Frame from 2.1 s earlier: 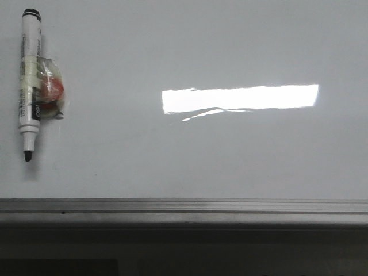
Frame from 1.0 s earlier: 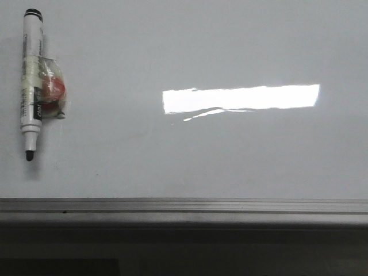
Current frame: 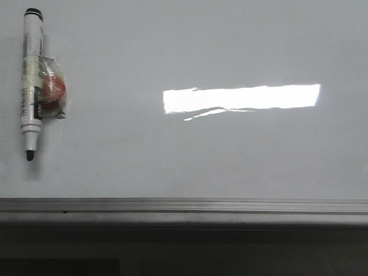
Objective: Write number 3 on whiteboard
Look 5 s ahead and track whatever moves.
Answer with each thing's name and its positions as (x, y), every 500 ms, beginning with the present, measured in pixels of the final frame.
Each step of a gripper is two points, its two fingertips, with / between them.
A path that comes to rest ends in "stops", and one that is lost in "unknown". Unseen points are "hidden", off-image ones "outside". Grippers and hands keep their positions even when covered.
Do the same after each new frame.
whiteboard marker with taped red magnet: (32, 85) (32, 85) (32, 85) (32, 85) (32, 85) (62, 80) (106, 87) (131, 101) (132, 105) (148, 62) (163, 20)
left gripper: outside outside outside outside (60, 109)/(14, 112) (69, 116)/(46, 111) (99, 136)/(81, 115) (112, 156)/(98, 121) (112, 156)/(102, 113) (86, 140)/(72, 97) (60, 124)/(42, 80)
right gripper: outside outside outside outside outside outside outside (150, 85)/(166, 65) (119, 100)/(141, 92) outside outside

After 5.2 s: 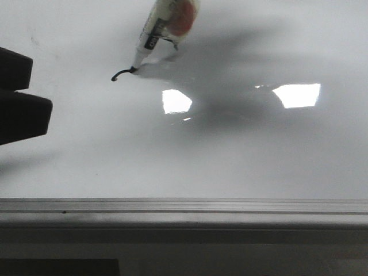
whiteboard marker with taped red magnet: (169, 3) (139, 21) (109, 39) (79, 56) (59, 54) (39, 61) (22, 95) (32, 95) stops
left gripper: (49, 117)/(30, 74) (60, 123)/(38, 81) (70, 128)/(45, 89) (81, 134)/(53, 97) (66, 120)/(40, 102) (51, 116)/(26, 113) (37, 141)/(10, 138) (46, 114)/(1, 145) outside outside outside

